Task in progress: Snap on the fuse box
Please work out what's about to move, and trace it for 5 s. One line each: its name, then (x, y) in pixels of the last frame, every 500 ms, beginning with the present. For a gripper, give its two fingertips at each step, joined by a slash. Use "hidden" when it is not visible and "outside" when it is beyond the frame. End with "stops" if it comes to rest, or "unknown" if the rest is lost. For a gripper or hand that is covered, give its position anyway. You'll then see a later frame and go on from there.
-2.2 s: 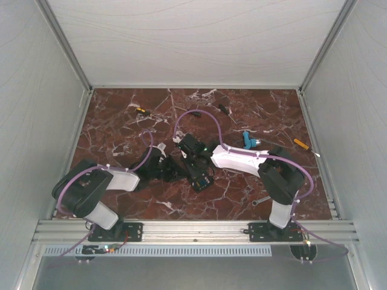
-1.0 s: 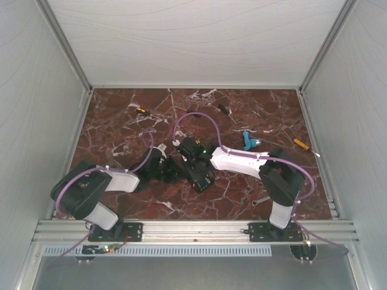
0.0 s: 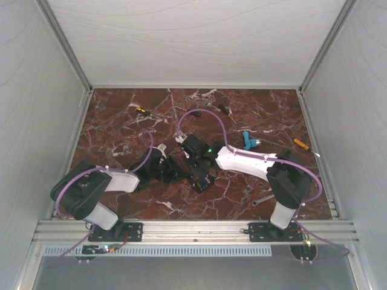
left gripper: (190, 174)/(187, 178) (189, 174)/(187, 178) (188, 174)/(186, 178) (189, 174)/(186, 178) (188, 174)/(186, 178) (188, 174)/(185, 178) (187, 173)/(185, 177) (185, 171)/(183, 173) stops
right gripper: (200, 179)/(203, 178) (198, 178)/(202, 176) (197, 176)/(202, 174) (197, 178)/(202, 176) (197, 178)/(203, 176) (197, 179)/(203, 177) (197, 176)/(204, 174) (198, 163)/(206, 161) (197, 153)/(205, 151) (199, 156)/(207, 154) (205, 161)/(211, 158)

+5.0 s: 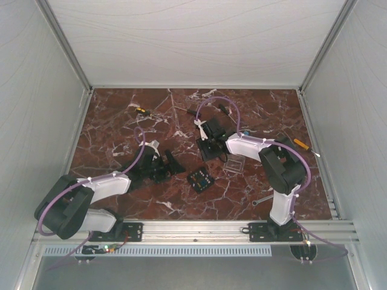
orange blade fuse: hidden hidden hidden hidden hidden hidden hidden hidden (195, 149) (196, 161) (197, 168)
left gripper: (186, 169)/(184, 171) (186, 169)/(184, 171) (186, 169)/(185, 171) (188, 166)/(187, 169) (196, 163)/(193, 167) (203, 161)/(199, 167) (204, 157)/(200, 163) (203, 155)/(200, 159) (196, 151)/(195, 154) (195, 162)/(195, 164) (196, 168)/(196, 171)
right gripper: (205, 161)/(211, 158) (205, 160)/(209, 158) (205, 159)/(208, 158) (206, 157)/(208, 157) (202, 150)/(204, 152) (199, 149)/(200, 151) (199, 150)/(200, 152) (198, 150)/(200, 152) (203, 148)/(204, 150) (201, 155)/(201, 158) (198, 164)/(199, 166)

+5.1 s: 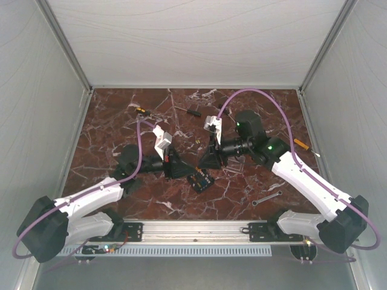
orange blade fuse: (197, 169) hidden hidden hidden hidden (193, 178) stops
left gripper: (196, 169)/(196, 172) (196, 169)/(196, 172) (197, 169)/(197, 172) (195, 171)/(194, 173) (192, 173)/(190, 175) (189, 175)/(187, 178) (190, 175)/(188, 178) (191, 176)/(189, 179) (192, 176)/(190, 179) (192, 177)/(190, 179) (190, 181)/(189, 183)
right gripper: (198, 166)/(199, 168) (197, 166)/(199, 169) (197, 167)/(198, 169) (196, 169)/(198, 171) (195, 172)/(197, 174) (193, 175)/(196, 176) stops

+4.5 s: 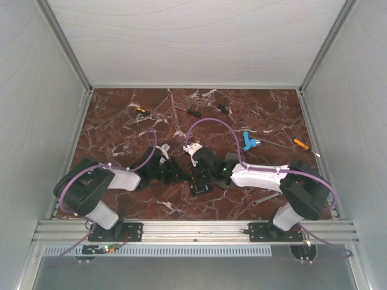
left gripper: (192, 177)/(190, 179) (190, 181)/(188, 184) (188, 186)/(186, 188) (190, 188)/(189, 191) (192, 190)/(191, 192) (192, 187)/(191, 190) (192, 183)/(190, 187) (190, 180)/(187, 185) (188, 178)/(182, 184) stops

